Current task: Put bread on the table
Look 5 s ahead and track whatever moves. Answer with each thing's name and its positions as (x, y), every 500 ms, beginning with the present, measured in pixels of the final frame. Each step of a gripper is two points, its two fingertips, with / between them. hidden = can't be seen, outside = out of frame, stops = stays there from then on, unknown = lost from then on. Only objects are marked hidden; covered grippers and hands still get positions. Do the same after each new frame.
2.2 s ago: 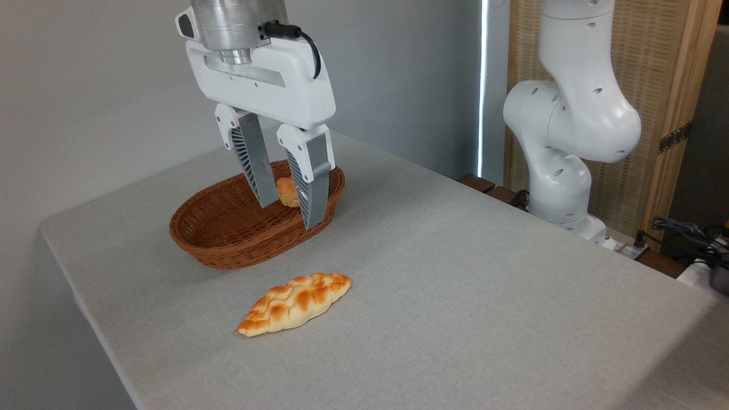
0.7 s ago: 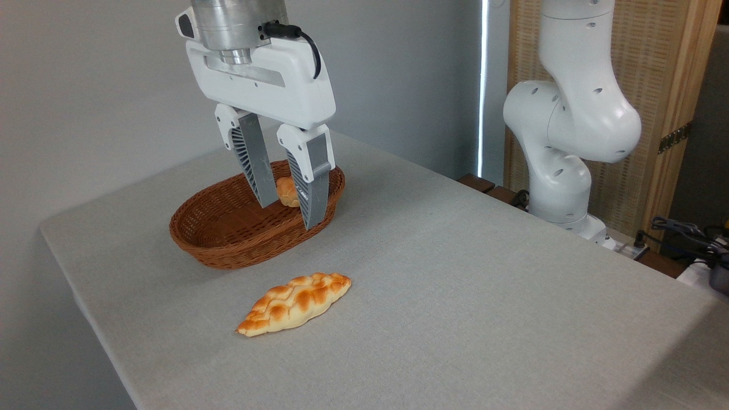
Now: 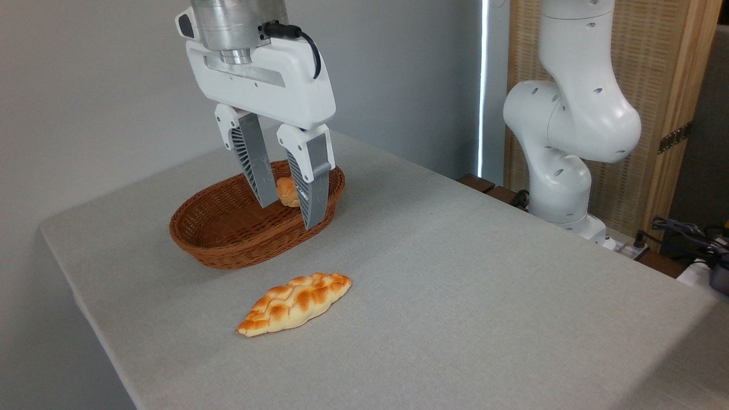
robot gripper: (270, 204)/(314, 224) (270, 204)/(314, 224) (277, 198)/(319, 218) (287, 176)/(319, 196) (287, 142)/(305, 162) (296, 143)/(306, 162) (305, 153)/(310, 171) (302, 163)/(307, 180) (300, 172)/(304, 190) (298, 177)/(304, 195) (292, 174)/(296, 191)

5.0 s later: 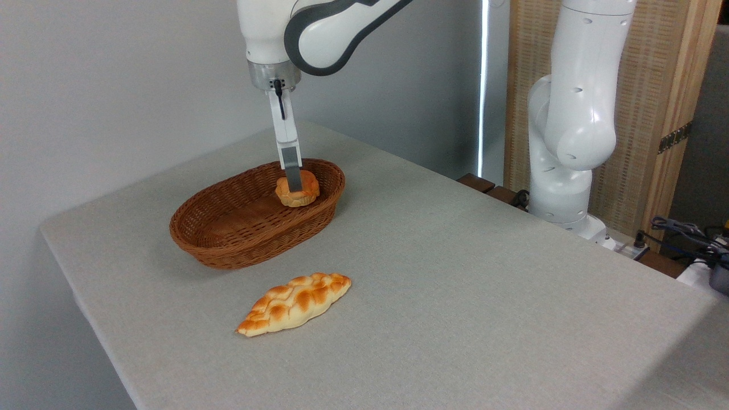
round bread roll: (297, 188) (297, 189) (297, 190) (296, 192) (295, 192) (294, 194) (278, 182) (274, 181) (296, 217) (331, 270) (347, 302)
robot gripper: (292, 174)/(296, 191) (296, 181)/(302, 199) (299, 184)/(306, 203) (302, 187)/(308, 206) (303, 190)/(308, 205) (300, 191)/(304, 203) (285, 179)/(291, 191) (281, 176)/(290, 188) (303, 209)/(313, 224) (336, 260)/(348, 278) (352, 292)/(365, 310)

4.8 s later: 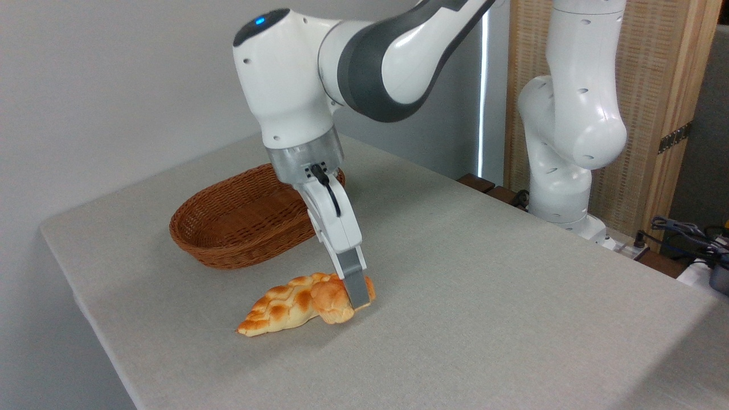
round bread roll: (343, 298) (354, 306) (364, 313) (372, 320) stops
robot gripper: (347, 288)/(360, 306) (359, 297)/(372, 317) (363, 298)/(382, 323) (349, 274)/(379, 306) (303, 223)/(339, 251) (263, 199)/(305, 224) (256, 204)/(299, 228) (256, 206)/(297, 230) (258, 208)/(298, 233) (261, 211)/(300, 237) (264, 216)/(304, 241)

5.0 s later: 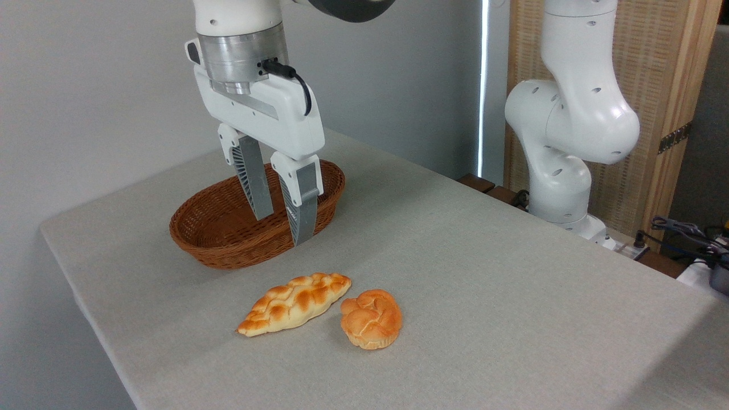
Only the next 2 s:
robot gripper: (264, 216)/(304, 241) (263, 207)/(304, 231) (262, 202)/(303, 226) stops

